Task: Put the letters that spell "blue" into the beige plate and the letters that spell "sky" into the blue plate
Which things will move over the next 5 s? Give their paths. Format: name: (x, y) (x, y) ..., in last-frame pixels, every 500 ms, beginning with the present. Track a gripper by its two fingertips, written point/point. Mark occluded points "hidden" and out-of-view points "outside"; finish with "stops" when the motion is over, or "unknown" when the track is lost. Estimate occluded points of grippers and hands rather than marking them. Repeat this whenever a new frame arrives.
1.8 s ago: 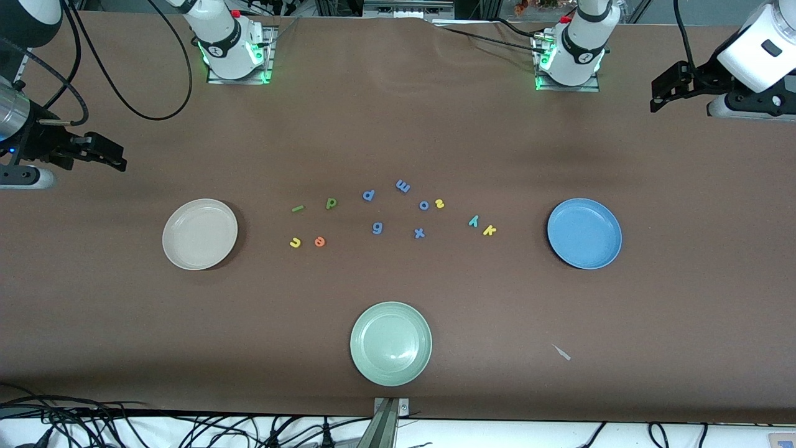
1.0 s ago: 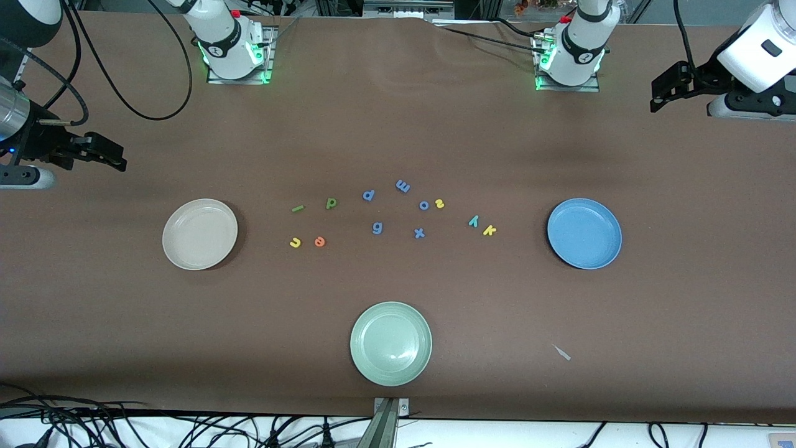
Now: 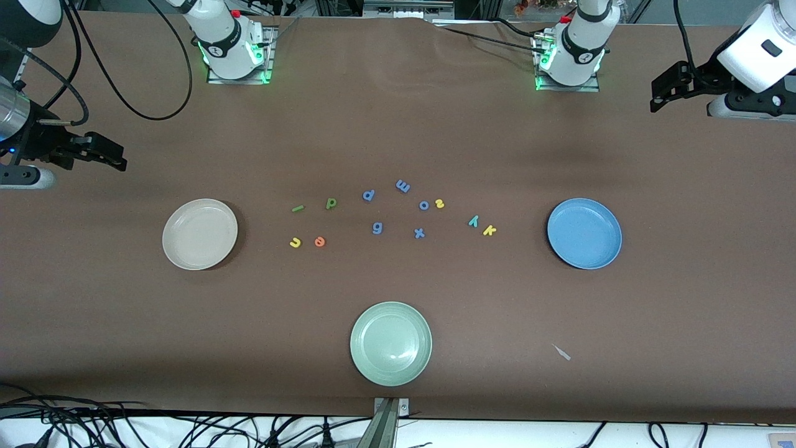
robot's left gripper: (654, 107)/(705, 111) (653, 107)/(704, 111) (653, 107)/(704, 111) (652, 107)/(703, 111) (654, 107)/(705, 111) (651, 109)/(702, 112) (648, 138)/(698, 142) (623, 147)/(671, 153) (565, 171)/(607, 182) (540, 180)/(579, 192) (521, 185)/(558, 196)
robot's right gripper: (75, 166)/(123, 167) (75, 166)/(123, 167) (99, 172)/(146, 172) (183, 206)/(225, 202) (243, 235)/(279, 238) (268, 243)/(301, 251) (274, 238)/(305, 246) (278, 235)/(308, 244) (285, 238)/(303, 243) (288, 240)/(302, 244) (291, 242)/(300, 245)

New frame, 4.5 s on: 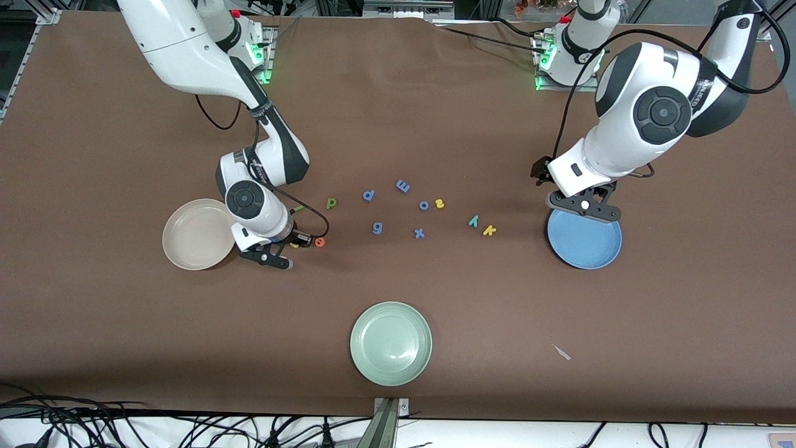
yellow letter u: (295, 243) hidden hidden hidden hidden hidden hidden (197, 217) stops
robot's left gripper: (541, 181)/(580, 192) (524, 185)/(561, 196) (472, 184)/(506, 191) (434, 192)/(466, 196) (430, 202)/(460, 205) (427, 206)/(456, 209) (431, 208)/(460, 211) (438, 207)/(452, 208) (431, 201)/(448, 202) stops
robot's right gripper: (288, 240)/(302, 244) (291, 242)/(300, 245) (278, 239)/(287, 241) (215, 229)/(225, 229) (187, 219)/(200, 219) (190, 217)/(222, 224) (226, 209)/(254, 227) (261, 198)/(282, 223) (274, 192)/(291, 218) (283, 193)/(299, 217) (288, 196)/(303, 218)

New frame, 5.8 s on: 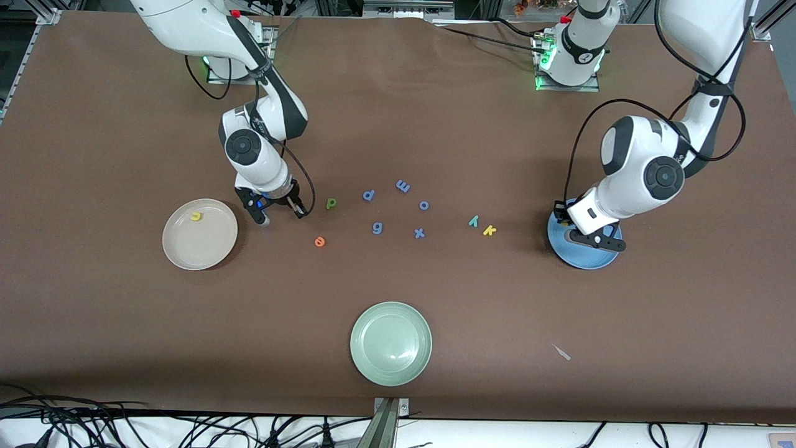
robot's left gripper: (560, 218)/(567, 220) (556, 217)/(577, 223) (528, 214)/(550, 221) (470, 202)/(492, 206) (464, 212)/(485, 215) (458, 214)/(476, 217) (462, 219)/(481, 221) (463, 219)/(482, 221) (469, 221)/(477, 222) (480, 226)/(485, 226) (548, 231)/(552, 232)
robot's right gripper: (300, 209)/(301, 211) (284, 204)/(286, 206) (219, 216)/(222, 217) (203, 224)/(219, 230) (226, 222)/(259, 234) (275, 219)/(306, 231) (301, 234)/(331, 244) (306, 237)/(335, 245) (317, 240)/(329, 244) (319, 241)/(328, 244) (271, 242)/(281, 244)

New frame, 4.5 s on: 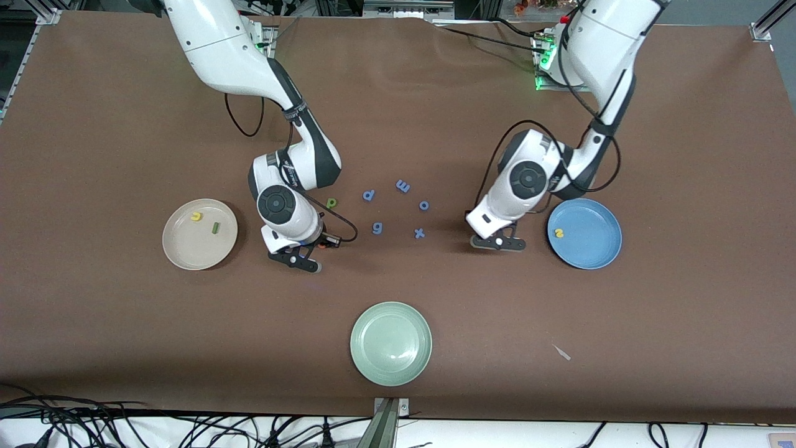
robot's left gripper: (479, 225)/(483, 226) (546, 231)/(550, 232) (580, 232)/(584, 233) (581, 231)/(595, 237) (543, 229)/(566, 237) (493, 227)/(515, 235) (477, 226)/(499, 233) (476, 228)/(498, 235) (483, 232)/(492, 235) (510, 235)/(519, 238) (572, 237)/(580, 241)
robot's right gripper: (319, 241)/(328, 244) (274, 242)/(284, 244) (215, 234)/(225, 233) (195, 228)/(220, 227) (235, 222)/(269, 223) (289, 209)/(322, 213) (311, 203)/(341, 210) (314, 200)/(343, 207) (321, 198)/(340, 203) (324, 201)/(337, 205) (326, 202)/(335, 204)

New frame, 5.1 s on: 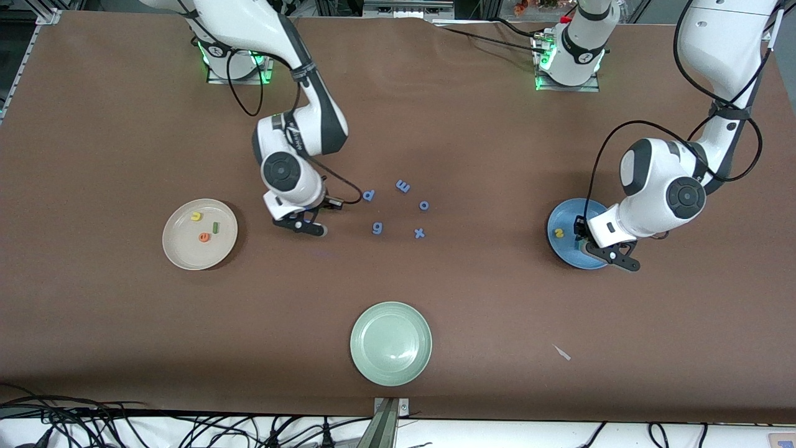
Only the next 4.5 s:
robot's left gripper: (577, 236)/(587, 240) (568, 222)/(596, 234) (588, 204)/(624, 219) (623, 129)/(670, 144) (664, 113)/(717, 124) (652, 148)/(702, 155) (651, 143)/(701, 150) (649, 138)/(699, 146) (649, 130)/(699, 137) (647, 127)/(696, 135)
robot's right gripper: (319, 204)/(328, 206) (256, 216)/(266, 216) (197, 225)/(207, 225) (187, 231)/(219, 230) (198, 216)/(236, 214) (189, 209)/(230, 205) (133, 188)/(178, 182) (92, 168)/(140, 164) (69, 158)/(119, 159) (69, 152)/(118, 155)

